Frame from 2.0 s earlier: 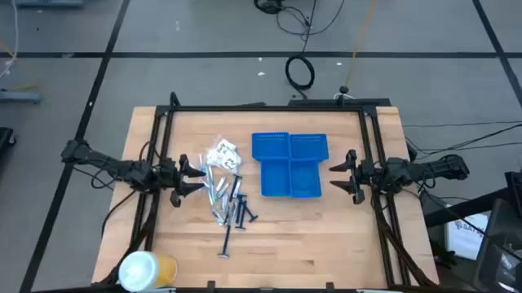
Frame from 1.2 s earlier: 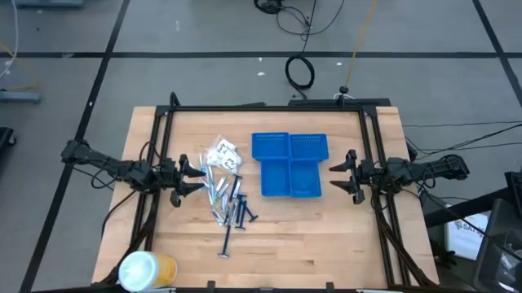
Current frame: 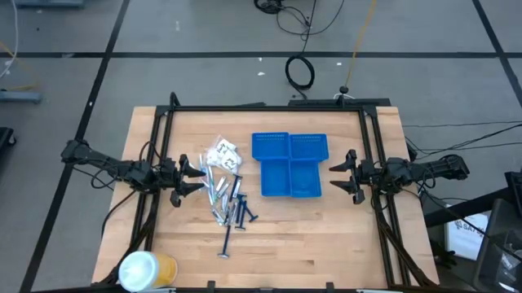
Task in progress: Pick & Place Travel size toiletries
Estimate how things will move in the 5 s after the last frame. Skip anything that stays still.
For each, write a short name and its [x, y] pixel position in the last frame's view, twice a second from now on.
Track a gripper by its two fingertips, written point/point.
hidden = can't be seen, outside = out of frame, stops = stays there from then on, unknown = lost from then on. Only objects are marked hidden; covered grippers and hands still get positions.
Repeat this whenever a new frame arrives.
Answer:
robot's left gripper: [207, 175]/[206, 185] [207, 175]/[206, 185] [207, 175]/[206, 185] [207, 175]/[206, 185] [207, 175]/[206, 185] [207, 175]/[206, 185] [204, 168]/[204, 179] [199, 153]/[201, 163] [197, 142]/[204, 145] [208, 147]/[214, 148] [215, 149]/[221, 150]

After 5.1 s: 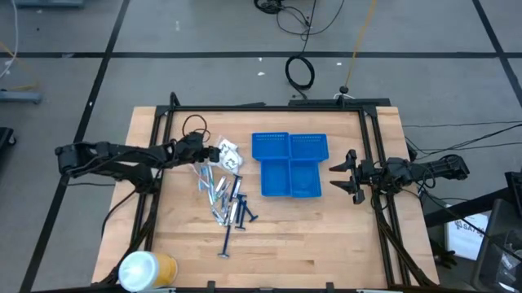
white plastic toiletry packet: [225, 148] [230, 133] [241, 129] [261, 140] [269, 142] [267, 143] stops
white plastic toiletry packet: [232, 161] [233, 161] [234, 161] [234, 161] [234, 161] [234, 161] [234, 161] [234, 161] [235, 162] [238, 149] [241, 135]
robot's left gripper: [215, 150]/[222, 151] [221, 143]/[221, 143] [236, 126]/[236, 126] [261, 141]/[261, 141] [264, 142]/[265, 142] [264, 139]/[268, 144] [249, 131]/[257, 141] [222, 150]/[230, 155] [227, 160]/[234, 166] [231, 161]/[231, 161] [241, 136]/[241, 136]

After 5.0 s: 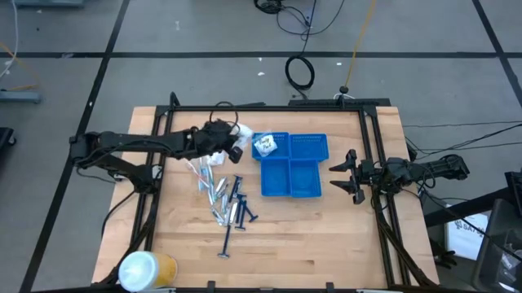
white plastic toiletry packet: [241, 135] [257, 139] [273, 143] stops
white plastic toiletry packet: [215, 156] [215, 156] [215, 156] [215, 156] [215, 156] [215, 156] [215, 156] hidden hidden [249, 126] [262, 135]
robot's left gripper: [241, 136]/[241, 136] [256, 136]/[256, 136] [274, 144]/[274, 144] [270, 140]/[270, 140] [270, 141]/[270, 141] [264, 136]/[268, 144] [220, 133]/[230, 140] [209, 156]/[219, 161] [215, 157]/[219, 159] [233, 143]/[233, 143] [262, 136]/[262, 137]

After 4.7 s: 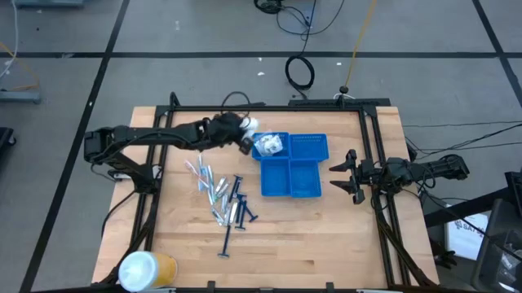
white plastic toiletry packet: [249, 126] [270, 141] [269, 142] [264, 137] [264, 137] [264, 139] stops
robot's left gripper: [249, 129]/[249, 129] [267, 146]/[267, 146] [266, 150]/[267, 151] [262, 136]/[267, 141] [240, 121]/[250, 131] [237, 125]/[249, 131] [256, 137]/[264, 146] [253, 131]/[261, 141] [200, 151]/[213, 156] [172, 172]/[186, 171] [188, 170]/[201, 168]

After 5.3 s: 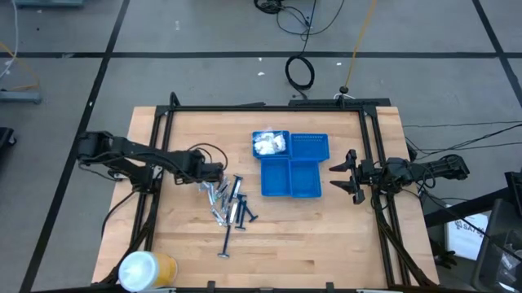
wrapped blue toothbrush: [210, 186] [210, 187] [208, 188] [205, 191] [199, 189] [197, 188] [197, 188] [199, 188] stops
robot's left gripper: [197, 177]/[210, 175] [204, 180]/[217, 181] [204, 177]/[217, 179] [195, 187]/[209, 186] [184, 181]/[198, 179] [179, 176]/[193, 174] [174, 176]/[188, 173] [182, 176]/[191, 175] [190, 177]/[193, 176] [191, 179]/[194, 179] [197, 175]/[198, 175]

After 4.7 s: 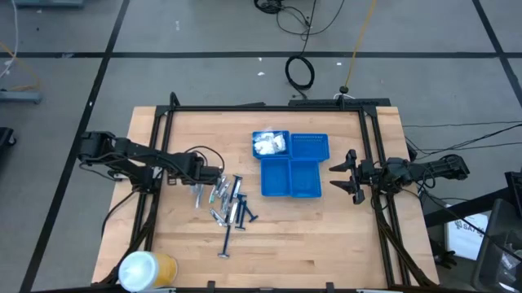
robot's left gripper: [193, 178]/[196, 178] [198, 175]/[200, 175] [197, 170]/[198, 170] [195, 175]/[202, 175] [198, 177]/[208, 177] [197, 178]/[203, 179] [196, 179]/[202, 180] [202, 170]/[203, 170] [230, 144]/[230, 144] [262, 141]/[262, 141] [283, 139]/[283, 139]

